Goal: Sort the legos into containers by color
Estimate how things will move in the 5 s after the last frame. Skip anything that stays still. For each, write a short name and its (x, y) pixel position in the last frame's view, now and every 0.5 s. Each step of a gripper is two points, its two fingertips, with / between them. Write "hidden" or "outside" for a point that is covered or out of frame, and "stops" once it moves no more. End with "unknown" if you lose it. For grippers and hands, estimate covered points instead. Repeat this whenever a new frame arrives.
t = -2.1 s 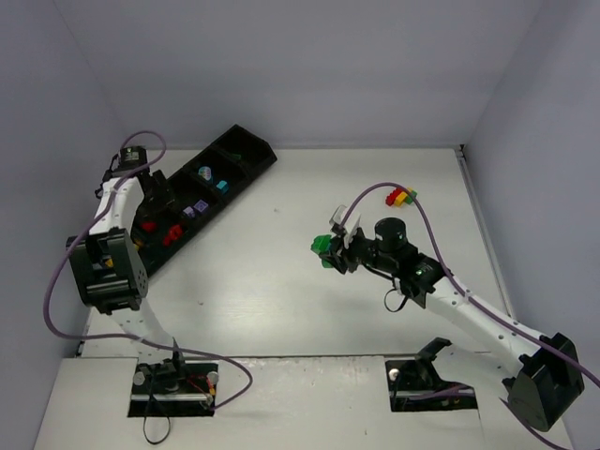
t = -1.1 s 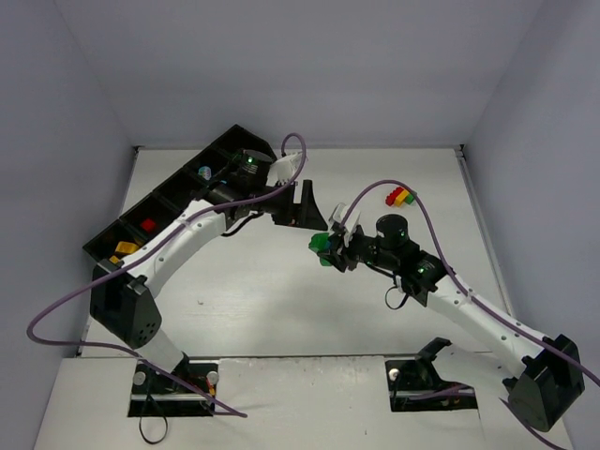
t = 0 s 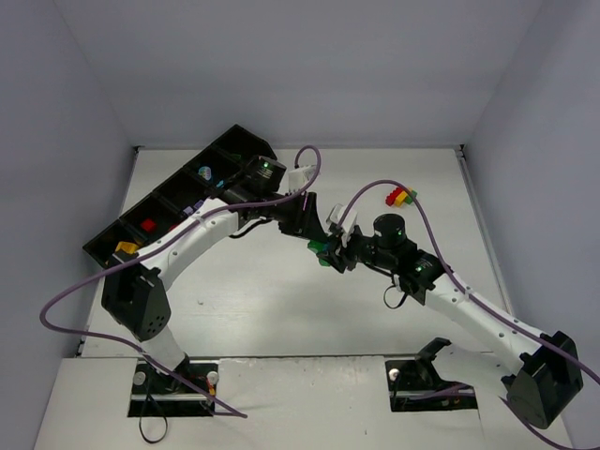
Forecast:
rounded green lego brick: (318, 243) (317, 240) (302, 215) (266, 160) hidden (254, 158) (255, 158) hidden hidden (255, 158) (255, 158)
light blue lego brick: (326, 249) (324, 251) (323, 252) (325, 256) (327, 259) (327, 252) (326, 236) (320, 214) (321, 204) stops
small green lego brick: (325, 260) (325, 261) (326, 264) (328, 268) (329, 271) (329, 264) (327, 248) (315, 225) (315, 214) stops
left gripper: (323, 243)/(328, 238) (323, 240)/(327, 236) (306, 216)/(312, 213) (264, 163)/(273, 159) (252, 156)/(262, 153) (253, 162)/(269, 156) (272, 184)/(287, 175) (281, 225)/(297, 216) (292, 229)/(310, 218) (302, 230)/(319, 220) (309, 228)/(325, 219)
right gripper: (317, 254)/(327, 243) (316, 257)/(328, 245) (318, 258)/(329, 246) (320, 261)/(330, 250) (321, 264)/(332, 253) (322, 257)/(332, 246) (321, 240)/(331, 230) (312, 217)/(322, 209) (314, 206)/(323, 200) stops

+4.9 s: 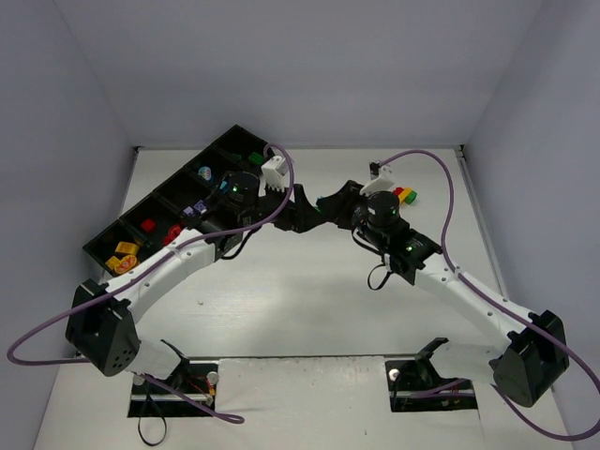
light blue lego brick: (322, 203) (323, 203) (325, 201) (326, 203) (326, 210) hidden (343, 224) (339, 231) (337, 233) (337, 237) (338, 242)
small green lego brick: (316, 213) hidden hidden hidden (320, 215) hidden hidden (265, 172) (298, 202) stops
left gripper: (308, 229)/(325, 219) (313, 226)/(325, 218) (317, 224)/(329, 215) (317, 225)/(328, 216) (302, 213)/(313, 206) (259, 169)/(270, 163) (253, 166)/(265, 163) (256, 168)/(272, 161) (262, 176)/(276, 175) (293, 199)/(307, 197) (293, 205)/(307, 204)
right gripper: (316, 204)/(324, 199) (317, 204)/(324, 198) (320, 203)/(326, 196) (322, 205)/(327, 198) (327, 214)/(332, 207) (341, 219)/(347, 213) (336, 227)/(344, 220) (333, 235)/(342, 227) (331, 236)/(340, 229) (331, 241)/(341, 233) (332, 246)/(341, 238)

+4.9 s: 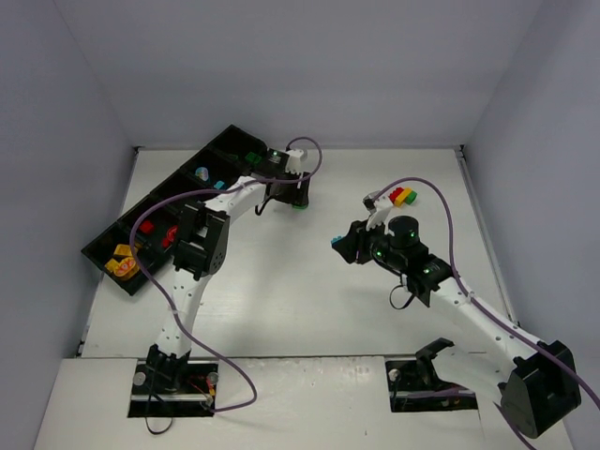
small green lego brick: (299, 202) hidden hidden hidden hidden hidden (242, 148) hidden (242, 148) stops
left gripper: (292, 205)/(307, 204) (295, 205)/(307, 203) (280, 190)/(291, 188) (253, 164)/(264, 162) (242, 157)/(253, 156) (244, 155)/(259, 153) (283, 176)/(293, 172) (320, 217)/(326, 215) (335, 235)/(342, 231) (337, 241)/(344, 237) (333, 244)/(339, 241)

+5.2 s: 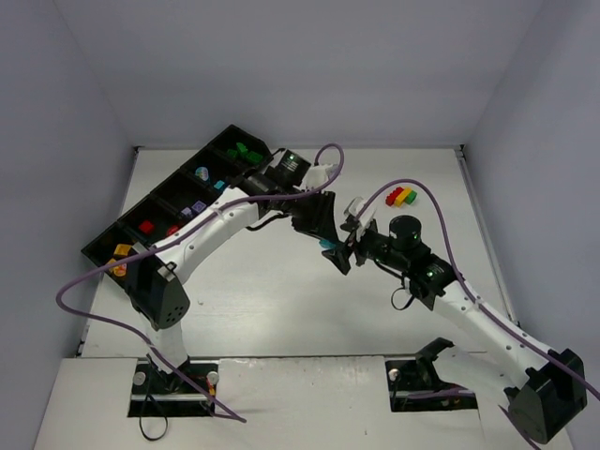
light blue lego brick: (328, 243) (260, 190) (222, 173) (220, 178) (218, 178) hidden hidden hidden hidden (218, 178) (218, 178)
left gripper: (331, 245)/(337, 242) (259, 190)/(268, 188) (218, 170)/(229, 168) (215, 167)/(233, 163) (222, 173)/(241, 166) (224, 199)/(238, 192) (224, 215)/(238, 208) (225, 218)/(239, 211) (225, 220)/(238, 214) (227, 222)/(240, 216) (229, 223)/(242, 219)
right gripper: (322, 253)/(341, 227) (324, 243)/(337, 229) (330, 231)/(340, 213) (347, 213)/(357, 190) (374, 192)/(392, 168) (377, 193)/(413, 216) (378, 195)/(410, 210) (406, 196)/(404, 167) (410, 200)/(396, 173) (411, 205)/(396, 179) (406, 209)/(391, 184)

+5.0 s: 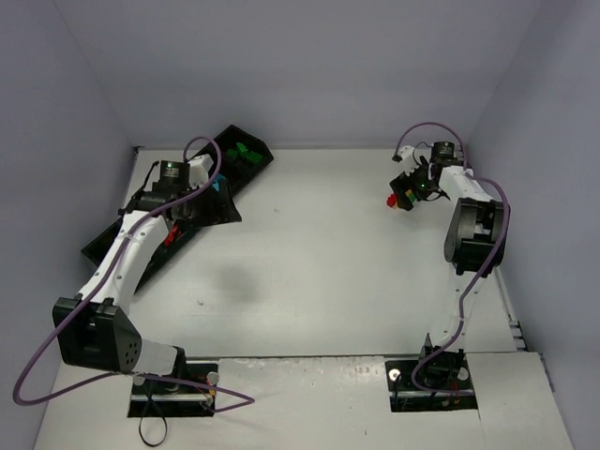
long red lego brick: (394, 198) (392, 198) (387, 198) (382, 202) (359, 212) (295, 224) (288, 230) (287, 234) (283, 234) (262, 227) (187, 218)
long yellow lego brick: (403, 198) (401, 197) (397, 197) (391, 201) (384, 209) hidden (298, 228) (297, 231) (299, 236) (305, 241) (317, 243)
small green lego brick: (412, 198) (409, 200) (405, 200) (399, 204) (392, 211) hidden hidden hidden hidden hidden hidden
left gripper: (230, 223)/(242, 219) (230, 224)/(242, 221) (234, 223)/(246, 219) (236, 224)/(248, 220) (241, 223)/(252, 219) (263, 224)/(271, 221) (277, 230)/(283, 227) (283, 235)/(290, 231) (284, 236)/(290, 232) (264, 231)/(269, 226) (187, 217)/(195, 210)
right gripper: (406, 209)/(391, 185) (397, 209)/(385, 186) (391, 208)/(382, 184) (386, 213)/(378, 187) (363, 222)/(358, 198) (298, 231)/(306, 216) (292, 240)/(302, 224) (293, 243)/(303, 226) (295, 247)/(305, 230) (300, 253)/(311, 236) (311, 256)/(322, 240)

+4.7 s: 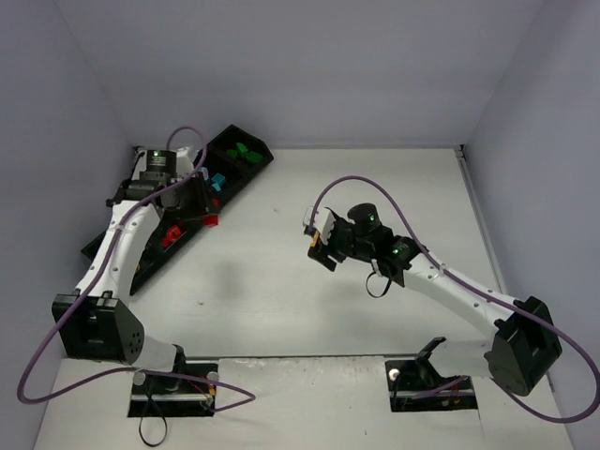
long red lego brick: (212, 213) (165, 223) (161, 238) hidden hidden (161, 239) (161, 239) hidden hidden hidden hidden
long yellow lego brick: (315, 241) (320, 246) (320, 246) (315, 244) (310, 242) (310, 242) (310, 242) (307, 241) (304, 240) (300, 237) (292, 231)
left gripper: (208, 217)/(215, 211) (167, 217)/(176, 209) (167, 214)/(181, 204) (237, 226)/(247, 219) (309, 239)/(315, 235) (310, 243)/(316, 238) (311, 243)/(317, 238) (308, 241)/(313, 237) (305, 240)/(309, 236) (300, 237)/(305, 233) (292, 232)/(297, 228)

